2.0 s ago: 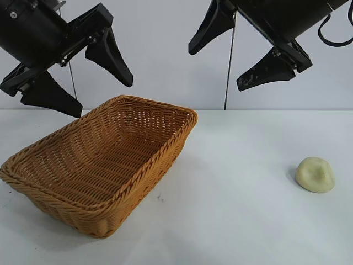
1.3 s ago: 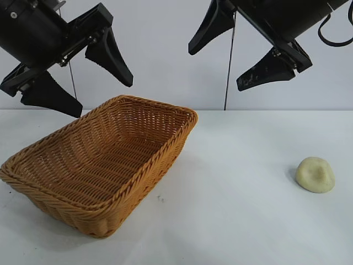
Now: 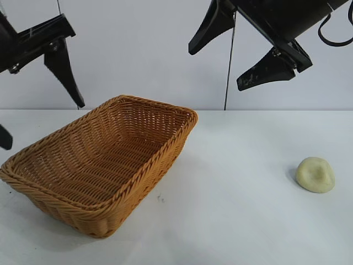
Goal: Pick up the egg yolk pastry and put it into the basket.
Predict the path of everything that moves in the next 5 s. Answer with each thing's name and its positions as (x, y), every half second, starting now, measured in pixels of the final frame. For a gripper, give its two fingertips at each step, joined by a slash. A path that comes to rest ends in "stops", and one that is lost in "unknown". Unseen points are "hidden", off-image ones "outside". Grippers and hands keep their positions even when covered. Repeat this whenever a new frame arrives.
brown wicker basket: (101, 163) (101, 163) (101, 163) (101, 163) (101, 163) (101, 163) (101, 163) (103, 161) (104, 149) (129, 127) (148, 147)
left gripper: (10, 147)/(83, 106) (5, 152)/(67, 114) (0, 157)/(52, 121) (8, 179)/(58, 140) (20, 216)/(71, 170) (33, 251)/(83, 199) (44, 239)/(82, 198) (57, 225)/(67, 201) (42, 199)/(49, 181) (50, 159)/(60, 151) (64, 158)/(77, 155)

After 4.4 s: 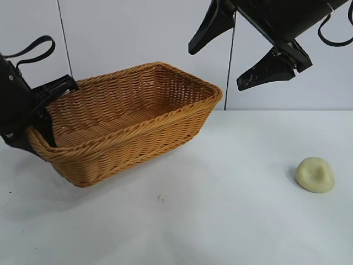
brown wicker basket: (125, 122) (147, 144) (154, 155) (160, 165) (159, 169) stops
left gripper: (46, 160)/(56, 150) (62, 156)/(75, 153) (72, 165)/(85, 163) (80, 174)/(93, 172) (67, 177)/(104, 172) (59, 169)/(115, 160) (63, 130)/(116, 120) (50, 85)/(95, 77) (18, 74)/(49, 66) (0, 67)/(23, 60) outside

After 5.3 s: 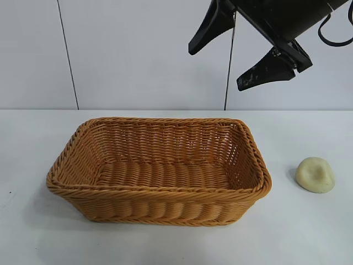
pale yellow egg yolk pastry: (315, 175) (315, 175) (315, 175) (315, 175) (315, 175) (315, 175) (315, 175) (316, 175) (315, 173) (320, 154) (307, 120)
right gripper: (190, 53)/(239, 88) (190, 53)/(239, 88) (191, 54)/(239, 89) (236, 93)/(292, 106) (285, 113)/(335, 115) (305, 130)/(352, 133) (294, 164)/(347, 167) (300, 182)/(337, 182) (310, 181)/(329, 176) (317, 163)/(332, 157) (304, 130)/(319, 123)

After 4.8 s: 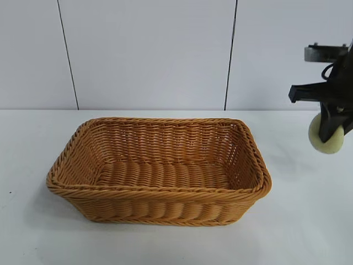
pale yellow egg yolk pastry: (326, 133) (286, 107) (215, 96) (163, 114) (163, 154) (163, 176) stops
right gripper: (324, 142)/(338, 136) (283, 116)/(299, 110) (212, 107)/(228, 100) (158, 124)/(179, 118) (145, 156)/(189, 150) (150, 160)/(208, 149) (192, 129)/(250, 114) (256, 99)/(313, 90) (294, 82)/(351, 76) outside outside

